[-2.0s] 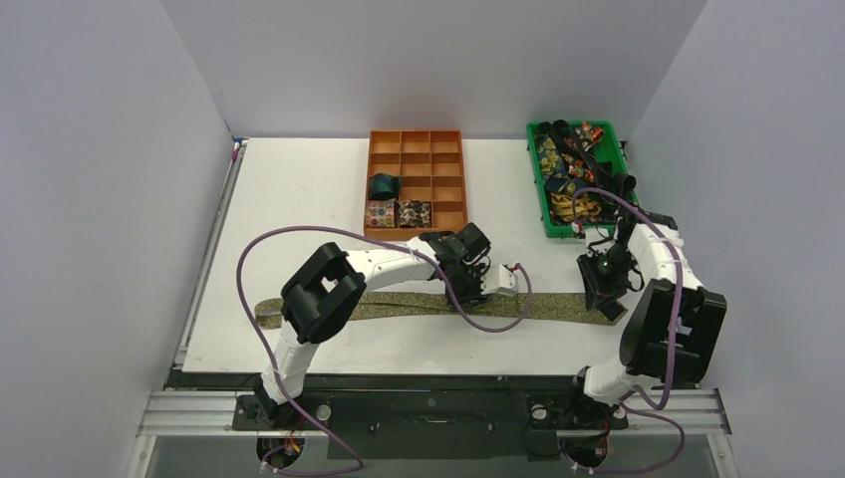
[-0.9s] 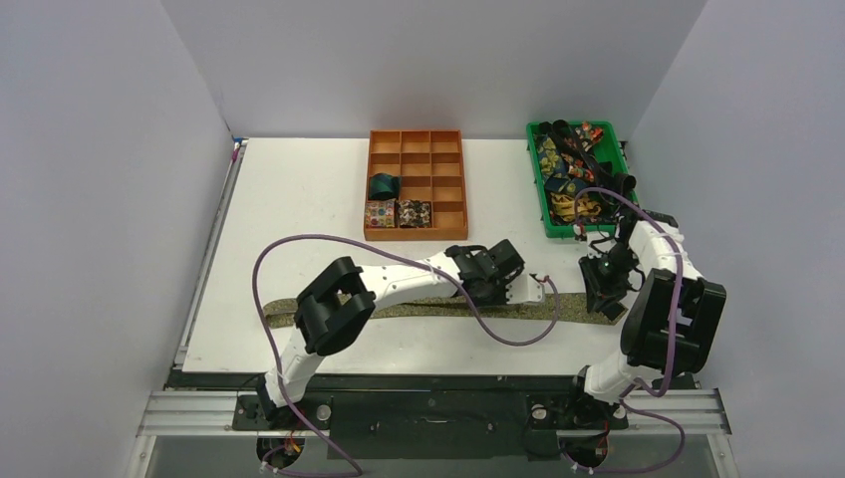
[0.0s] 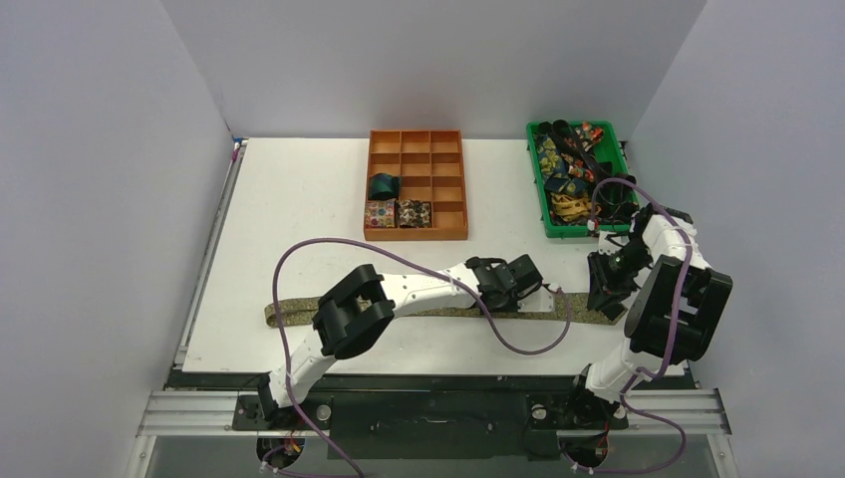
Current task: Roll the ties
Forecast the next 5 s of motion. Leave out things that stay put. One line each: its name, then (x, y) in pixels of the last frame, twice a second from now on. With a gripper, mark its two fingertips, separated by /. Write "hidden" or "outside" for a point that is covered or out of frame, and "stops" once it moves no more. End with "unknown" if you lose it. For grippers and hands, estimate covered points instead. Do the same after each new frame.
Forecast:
olive green patterned tie: (453, 308) (454, 308) (456, 308) (457, 308) (457, 308) (457, 308) (457, 308) (473, 308) (480, 309) (494, 310) (497, 308)
robot's left gripper: (488, 298)/(488, 300) (496, 302)/(496, 304) (500, 300)/(500, 302) (505, 303)/(505, 305) (510, 296)/(513, 310) (470, 262)/(479, 283) (404, 263)/(420, 282) (377, 261)/(401, 283) (392, 277)/(407, 311) (386, 277)/(398, 312) (382, 277)/(395, 311)
robot's right gripper: (589, 309)/(594, 309) (589, 309)/(594, 310) (586, 311)/(591, 311) (583, 312)/(587, 313) (562, 309)/(567, 311) (537, 309)/(542, 311) (533, 307)/(535, 307) (557, 302)/(559, 302) (567, 309)/(568, 309) (588, 312)/(589, 312) (601, 317)/(603, 317)

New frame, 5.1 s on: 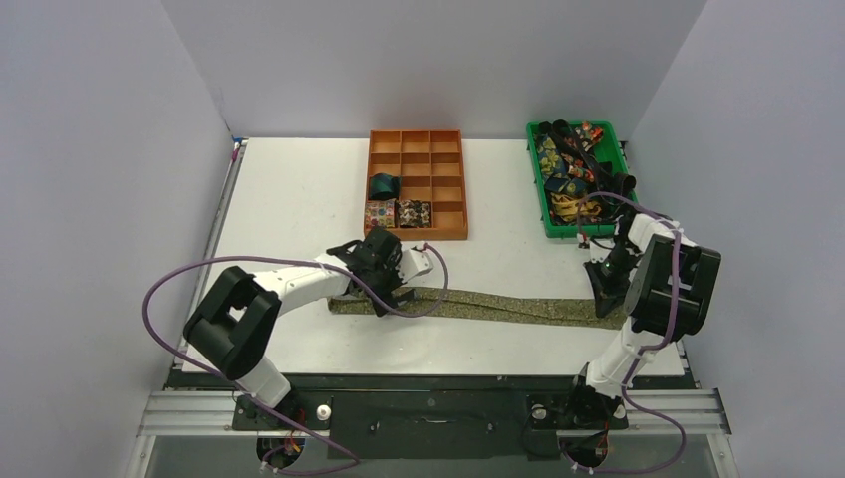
olive green patterned tie: (496, 308) (494, 293) (494, 290) (493, 292) (491, 301) (491, 301) (491, 301) (492, 299) (498, 289) stops
robot's left gripper: (376, 273)/(391, 307) (372, 259)/(387, 288) (347, 257)/(364, 284) (340, 275)/(341, 279) (332, 297)/(333, 302) (331, 264)/(340, 298) (330, 275)/(342, 309) (342, 291)/(345, 313) (352, 273)/(353, 278) (349, 249)/(367, 279) (341, 205)/(370, 214)
robot's right gripper: (598, 316)/(600, 316) (592, 300)/(593, 299) (591, 297)/(593, 296) (592, 299)/(594, 298) (598, 303)/(600, 303) (598, 303)/(603, 302) (605, 299)/(612, 296) (604, 311)/(610, 310) (611, 300)/(614, 299) (618, 286)/(622, 285) (602, 217)/(638, 207)

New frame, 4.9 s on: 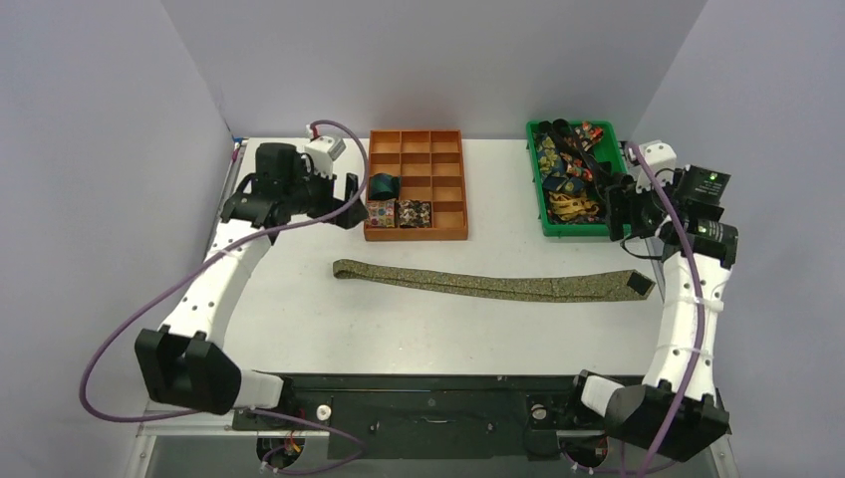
robot's left gripper: (335, 202)/(368, 214) (359, 250)/(372, 238) (364, 287)/(375, 268) (360, 285)/(370, 265) (355, 286)/(367, 269) (352, 278)/(364, 260) (310, 260)/(328, 250) (321, 282)/(331, 274) (336, 269)/(337, 268) (388, 265)/(390, 265) (388, 253)/(405, 254)
robot's right gripper: (607, 220)/(644, 210) (561, 287)/(577, 275) (562, 307)/(572, 296) (563, 289)/(567, 285) (566, 279)/(569, 276) (559, 274)/(565, 266) (497, 241)/(503, 237) (476, 245)/(481, 243) (464, 244)/(468, 243) (448, 242)/(451, 241) (446, 242)/(449, 241)

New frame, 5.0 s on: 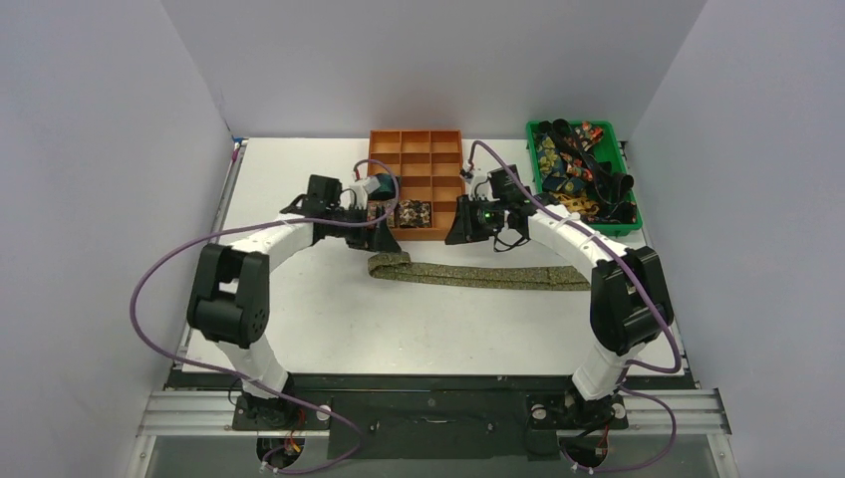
robot's left gripper: (383, 247)/(401, 250) (372, 243)/(379, 274) (386, 253)/(385, 285) (391, 262)/(389, 280) (386, 259)/(384, 292) (348, 232)/(359, 265) (346, 242)/(356, 275) (370, 241)/(385, 260) (397, 262)/(408, 249) (388, 230)/(405, 244) (385, 261)/(386, 293)
robot's right gripper: (446, 242)/(449, 242) (444, 252)/(447, 251) (457, 248)/(461, 247) (472, 257)/(476, 256) (478, 272)/(491, 254) (475, 289)/(482, 262) (483, 282)/(483, 271) (473, 255)/(487, 239) (432, 244)/(442, 245) (497, 257)/(506, 252) (568, 271)/(576, 264)

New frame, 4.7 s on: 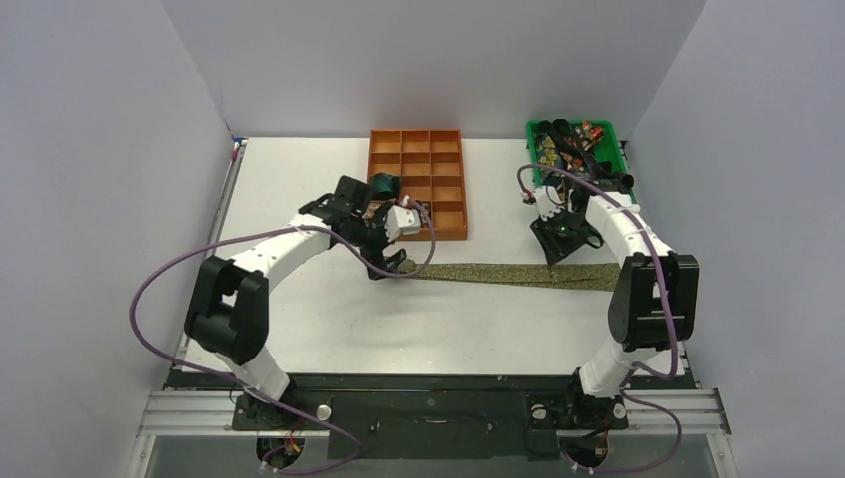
olive green patterned tie: (518, 275) (518, 275) (531, 282) (544, 285) (548, 285) (557, 290) (568, 294) stops
robot's left gripper: (391, 242)/(398, 275) (392, 268)/(391, 286) (409, 287)/(408, 297) (433, 292)/(433, 302) (434, 292)/(433, 302) (454, 291)/(454, 300) (461, 284)/(464, 315) (435, 239)/(454, 254) (466, 284)/(480, 277) (462, 298)/(477, 287) (457, 296)/(473, 291)
robot's right gripper: (550, 264)/(560, 257) (576, 283)/(582, 277) (610, 296)/(615, 291) (632, 306)/(638, 302) (602, 276)/(607, 273) (642, 295)/(648, 292) (626, 282)/(643, 277) (523, 259)/(537, 258) (489, 284)/(500, 287) (478, 291)/(487, 294) (482, 296)/(484, 296)

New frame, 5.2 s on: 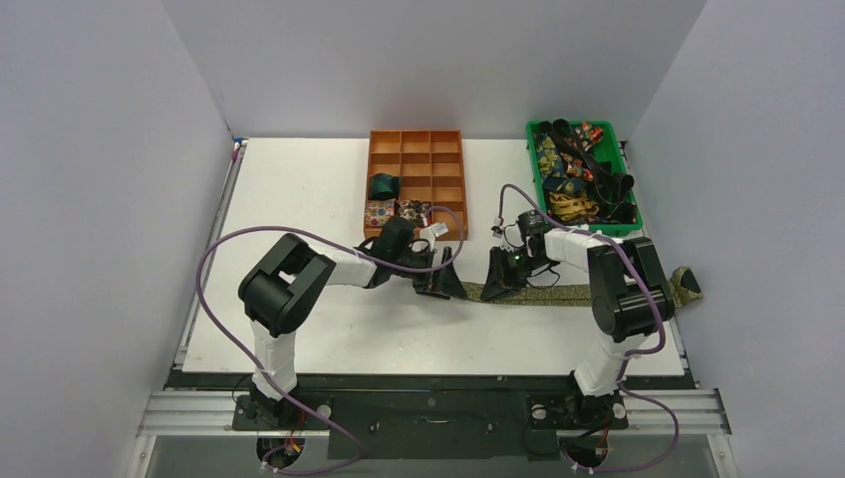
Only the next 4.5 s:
robot's left gripper: (449, 296)/(467, 296) (447, 296)/(465, 296) (432, 271)/(447, 294) (444, 283)/(444, 320) (467, 276)/(462, 302) (459, 291)/(458, 302) (457, 291)/(457, 302) (457, 287)/(458, 300) (430, 274)/(436, 303) (466, 268)/(465, 304)
robot's right gripper: (482, 297)/(485, 298) (473, 286)/(480, 287) (475, 298)/(477, 298) (479, 301)/(483, 300) (499, 280)/(502, 279) (503, 294)/(506, 294) (492, 290)/(496, 290) (470, 287)/(473, 288) (470, 294)/(472, 295) (474, 278)/(479, 278)

